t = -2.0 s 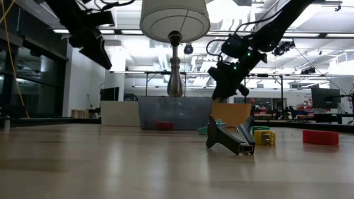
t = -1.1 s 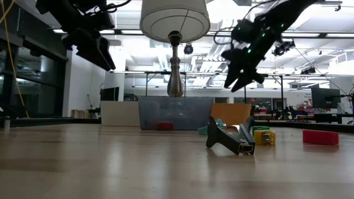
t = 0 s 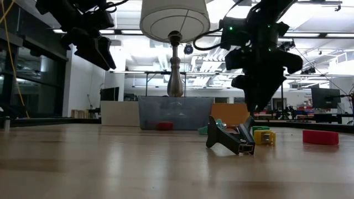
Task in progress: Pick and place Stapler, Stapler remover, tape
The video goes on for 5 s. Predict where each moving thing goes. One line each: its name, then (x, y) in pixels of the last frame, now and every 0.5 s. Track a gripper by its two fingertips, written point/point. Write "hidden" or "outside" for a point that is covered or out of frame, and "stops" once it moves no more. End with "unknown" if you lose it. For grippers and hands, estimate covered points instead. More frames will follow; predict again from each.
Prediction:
small green stapler: (261, 132) (261, 132) (243, 118) (224, 102) (204, 86) (198, 90) (194, 98) (189, 123) (192, 126) stops
robot's right gripper: (260, 110)/(250, 111) (268, 124)/(255, 124) (271, 134)/(257, 133) (265, 133)/(261, 133) (213, 93)/(210, 92) (190, 93)/(189, 92) (190, 103)/(189, 102) (190, 103)/(189, 101) (201, 90)/(201, 89) (242, 88)/(247, 90) (269, 82)/(277, 84)

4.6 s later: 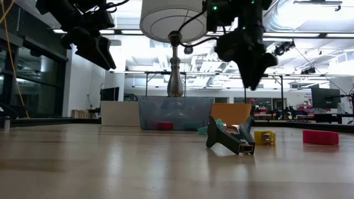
small red stapler: (320, 137) (320, 137) (320, 137) (321, 137) (322, 137) (322, 137) (256, 105) (201, 81) (194, 85) (188, 88) hidden
robot's right gripper: (248, 88)/(253, 89) (271, 82)/(280, 84) (305, 112)/(322, 114) (309, 142)/(327, 143) (319, 145)/(330, 144) (327, 146)/(332, 145) (268, 117)/(271, 119) (196, 79)/(198, 81) (188, 89)/(189, 90) (185, 89)/(186, 91) (187, 91)/(189, 94)

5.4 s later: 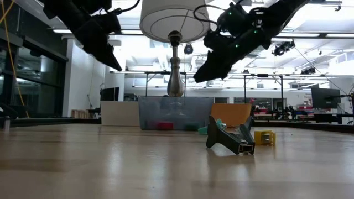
robot's left gripper: (121, 70)/(118, 67) (119, 68)/(119, 64) (113, 49)/(115, 46) (113, 56)/(116, 51) (103, 61)/(107, 58) (94, 63)/(97, 59) (95, 50)/(93, 43) (94, 53)/(91, 51) (90, 50)/(87, 49) stops
robot's right gripper: (193, 78)/(195, 81) (206, 69)/(207, 74) (215, 73)/(216, 78) (218, 76)/(220, 81) (229, 70)/(230, 74) (236, 70)/(236, 73) (235, 70)/(235, 73) (242, 74)/(241, 77) (245, 74)/(244, 78) (251, 75)/(251, 82) (245, 85)/(242, 90)

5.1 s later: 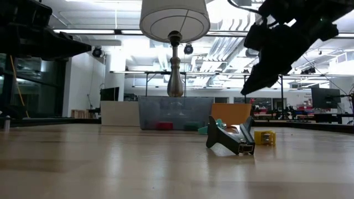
teal staple remover: (212, 128) (212, 128) (212, 128) (212, 128) (212, 128) (209, 127) (211, 86) (222, 76) (227, 88) (228, 100) (228, 102)
robot's right gripper: (244, 88)/(241, 93) (232, 121)/(228, 123) (220, 140)/(222, 135) (210, 141)/(217, 136) (213, 141)/(218, 138) (208, 133)/(211, 132) (210, 81)/(213, 82) (222, 81)/(225, 82) (227, 91)/(228, 89) (224, 105)/(224, 103) (223, 107)/(223, 104)

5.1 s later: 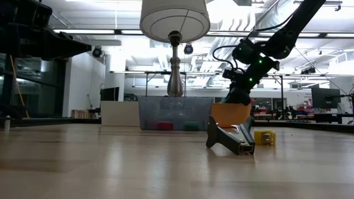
small yellow stapler: (265, 138) (265, 138) (265, 138) (265, 138) (265, 138) (265, 138) (265, 138) (265, 138) (265, 138) (266, 138) (249, 128)
robot's right gripper: (223, 107)/(223, 104) (222, 107)/(223, 104) (222, 108)/(224, 104) (222, 99)/(224, 93) (229, 72)/(234, 71) (238, 65)/(236, 71) (256, 61)/(241, 67) (278, 95)/(244, 95) (281, 145)/(240, 135) (274, 147)/(250, 142) (260, 144)/(253, 143)

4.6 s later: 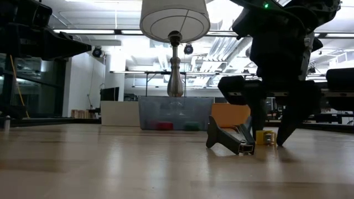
small yellow stapler: (266, 138) (244, 125) (225, 112) (206, 98) (188, 84) (183, 86) (183, 89) (178, 105) (173, 119) (172, 121) (172, 121)
robot's right gripper: (271, 147)/(252, 143) (254, 141)/(247, 139) (207, 95)/(205, 94) (185, 70)/(185, 71) (180, 74)/(181, 75) (179, 89)/(181, 90) (179, 89)/(180, 90) (178, 89)/(181, 91) (177, 88)/(180, 91) (178, 79)/(180, 82) (182, 73)/(183, 75)

